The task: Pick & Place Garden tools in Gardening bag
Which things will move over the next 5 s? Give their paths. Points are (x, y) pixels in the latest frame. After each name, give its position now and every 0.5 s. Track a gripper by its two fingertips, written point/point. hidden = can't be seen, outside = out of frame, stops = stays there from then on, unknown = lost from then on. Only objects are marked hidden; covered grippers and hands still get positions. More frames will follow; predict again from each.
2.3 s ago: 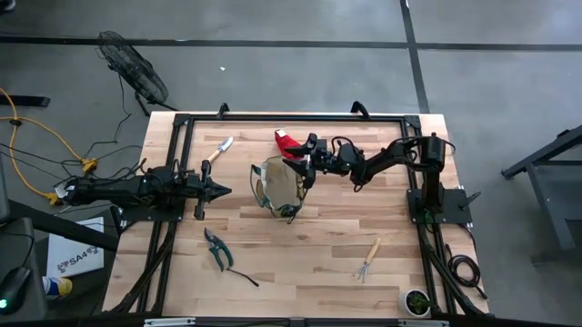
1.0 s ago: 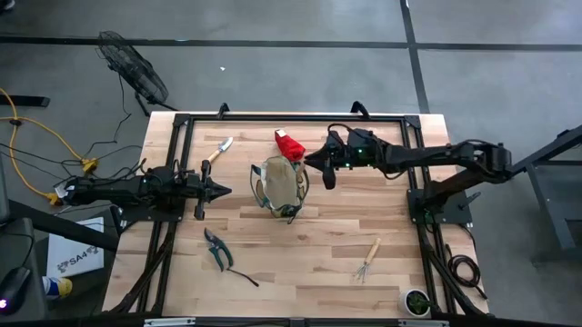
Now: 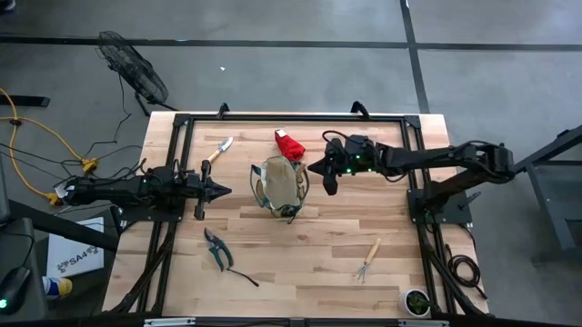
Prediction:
robot's left gripper: (231, 192)/(231, 192) (231, 192)/(231, 192) (231, 192)/(231, 192) (226, 170)/(226, 170) (217, 146)/(217, 146) (213, 146)/(218, 149) (210, 157)/(219, 160) (209, 158)/(216, 162) (208, 155)/(216, 159) (202, 158)/(210, 162) (201, 159)/(208, 164)
robot's right gripper: (307, 168)/(307, 168) (325, 166)/(325, 166) (328, 166)/(328, 166) (328, 166)/(328, 166) (328, 166)/(328, 166) (330, 169)/(330, 168) (331, 171)/(331, 171) (333, 173)/(333, 173) stops

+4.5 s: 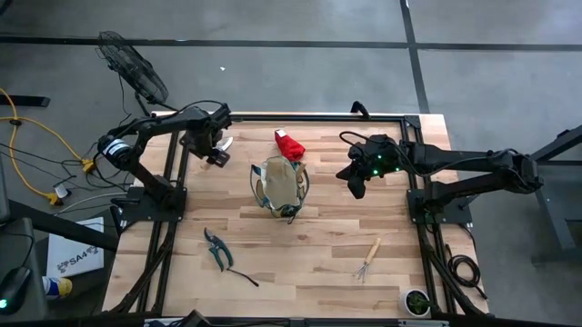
small trowel with wooden handle: (219, 151) (219, 151) (219, 151) (219, 151) (219, 147) (220, 143) (220, 139) (249, 132) (277, 126) (306, 119) (316, 127)
robot's left gripper: (202, 158)/(210, 162) (201, 159)/(208, 164) (201, 162)/(208, 167) (199, 164)/(206, 169) (201, 165)/(208, 170) (204, 167)/(206, 168) (202, 155)/(205, 157) (231, 126)/(233, 129) (274, 141)/(276, 143) (292, 148)/(293, 149) (299, 155)/(300, 155)
robot's right gripper: (335, 176)/(335, 176) (335, 176)/(335, 176) (335, 176)/(335, 176) (335, 176)/(335, 176) (335, 176)/(335, 176) (335, 176)/(335, 176) (333, 178)/(333, 178) (324, 161)/(324, 156) (308, 148)/(308, 134) (303, 139)/(303, 128) (303, 135)/(303, 126)

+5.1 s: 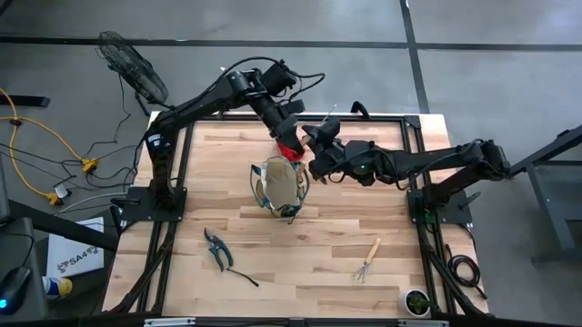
small trowel with wooden handle: (316, 129) (318, 129) (319, 131) (321, 135) (322, 145) (326, 157) (330, 168) (322, 173) (310, 174) (303, 176) (302, 179)
robot's left gripper: (301, 154)/(302, 154) (302, 153)/(303, 153) (302, 153)/(303, 153) (302, 151)/(305, 152) (286, 135)/(289, 137) (265, 108)/(268, 114) (254, 109)/(258, 117) (261, 140)/(264, 148) (254, 161)/(256, 167) stops
robot's right gripper: (303, 137)/(302, 128) (303, 140)/(303, 135) (303, 140)/(303, 137) (304, 142)/(304, 139) (304, 145)/(305, 141) (304, 161)/(304, 157) (325, 170)/(324, 166) (317, 173)/(316, 169) (303, 173)/(302, 170) (296, 178)/(295, 174) (296, 184)/(295, 181)

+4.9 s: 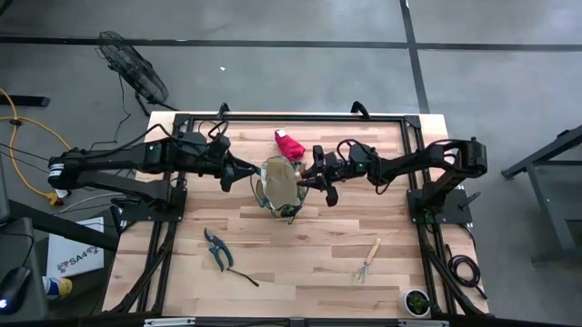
robot's right gripper: (296, 183)/(295, 180) (296, 182)/(295, 179) (295, 184)/(294, 180) (294, 188)/(293, 183) (294, 190)/(293, 180) (298, 180)/(298, 168) (309, 178)/(309, 171) (309, 186)/(309, 186) (310, 187)/(310, 187) (339, 206)/(339, 206) (360, 233)/(362, 233)

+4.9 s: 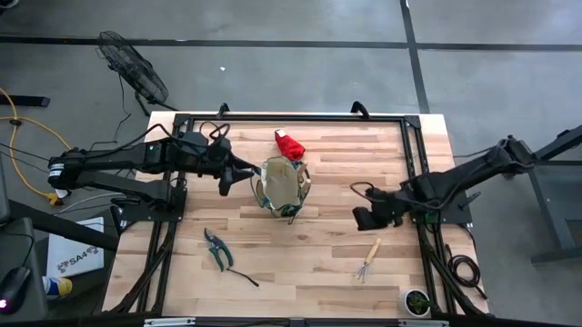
hand rake with wooden handle: (368, 261) (368, 261) (368, 261) (370, 261) (366, 256) (353, 235) (340, 191) (329, 163) (303, 164) (294, 166) (291, 167)
robot's left gripper: (252, 166)/(254, 173) (251, 170)/(252, 179) (250, 173)/(251, 181) (250, 173)/(251, 182) (250, 173)/(251, 182) (252, 171)/(253, 179) (267, 159)/(267, 167) (286, 152)/(286, 160) (297, 147)/(298, 156) stops
robot's right gripper: (358, 230)/(359, 230) (368, 253)/(379, 255) (364, 261)/(374, 262) (366, 262)/(373, 263) (361, 262)/(364, 261) (346, 238)/(347, 237) (335, 189)/(335, 187) (326, 166)/(325, 164) (301, 168)/(300, 165) (289, 170)/(288, 167) (287, 168)/(286, 165)

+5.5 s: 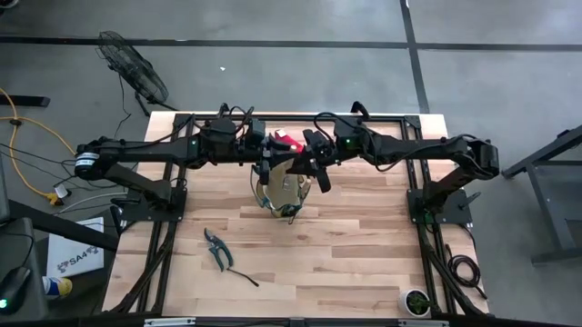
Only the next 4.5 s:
hand rake with wooden handle: (290, 168) (281, 169) (271, 171) (265, 174) (264, 179) (266, 181) (267, 181) stops
robot's left gripper: (297, 150)/(297, 154) (297, 151)/(297, 154) (282, 147)/(283, 151) (270, 156)/(272, 159) (271, 160)/(272, 163) (272, 161)/(273, 165) (273, 162)/(275, 165) (276, 160)/(278, 164) (277, 166)/(278, 169) (279, 167)/(280, 171)

